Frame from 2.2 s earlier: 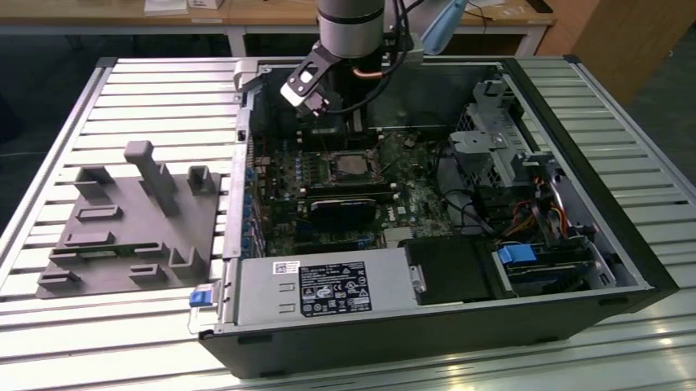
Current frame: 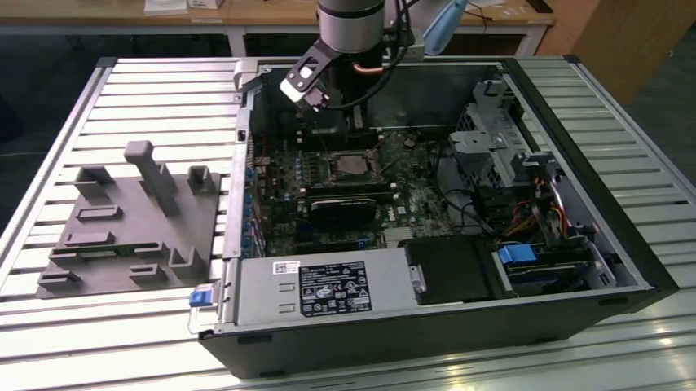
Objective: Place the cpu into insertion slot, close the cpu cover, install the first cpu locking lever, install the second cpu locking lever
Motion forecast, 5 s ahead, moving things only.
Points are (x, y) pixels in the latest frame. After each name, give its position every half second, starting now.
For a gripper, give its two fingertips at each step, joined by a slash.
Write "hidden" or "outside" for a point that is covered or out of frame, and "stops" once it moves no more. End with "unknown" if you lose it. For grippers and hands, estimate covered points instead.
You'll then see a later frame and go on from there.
gripper: (356, 143)/(356, 142) (356, 140)/(356, 140) (359, 140)/(359, 140) (366, 140)/(366, 139) (372, 139)/(372, 139) (374, 139)/(374, 139) (374, 138)/(374, 137) (378, 138)/(378, 137) (385, 137)/(385, 137) (393, 137)/(392, 137) (400, 137)/(400, 137)

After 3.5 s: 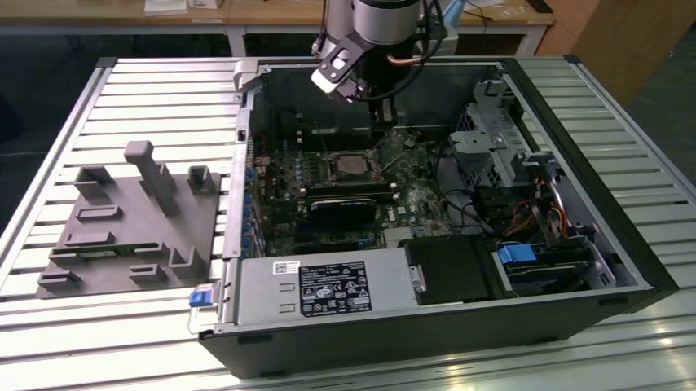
gripper: (378, 138)/(378, 137) (385, 137)/(385, 137) (393, 137)/(392, 137) (400, 137)/(400, 137) (406, 137)/(406, 136) (412, 136)/(412, 136) (415, 137)/(415, 137) (415, 139)/(415, 139) (414, 141)/(414, 141) stops

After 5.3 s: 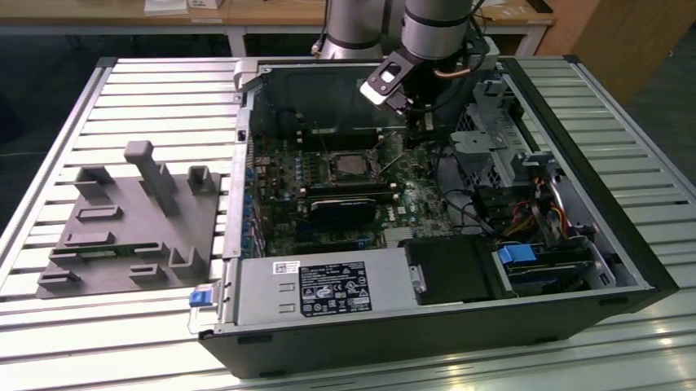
metal CPU cover: (387, 156) (386, 155) (385, 154) (384, 153) (383, 153) (381, 152) (377, 151) (371, 152) (365, 153) (358, 158) (352, 165)
gripper: (413, 145)/(413, 145) (410, 145)/(409, 145) (405, 146)/(405, 145) (402, 146)/(402, 146) (402, 146)/(402, 146) (398, 146)/(398, 146) (393, 146)/(393, 146) (389, 146)/(389, 146) (385, 147)/(385, 146) stops

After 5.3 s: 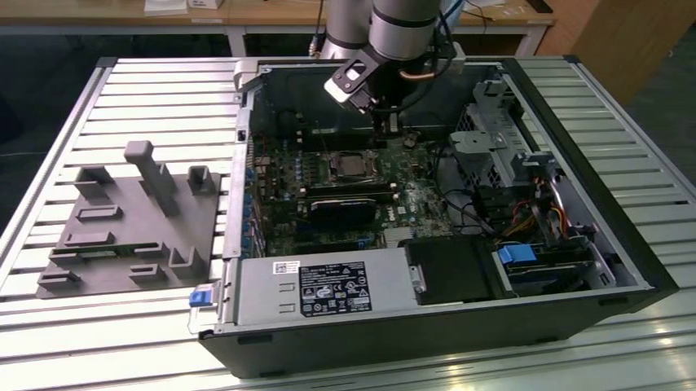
gripper: (380, 147)/(380, 147) (375, 147)/(375, 147) (371, 148)/(371, 148) (367, 149)/(367, 149) (363, 150)/(363, 150) (362, 151)/(362, 151) (360, 152)/(360, 152) stops

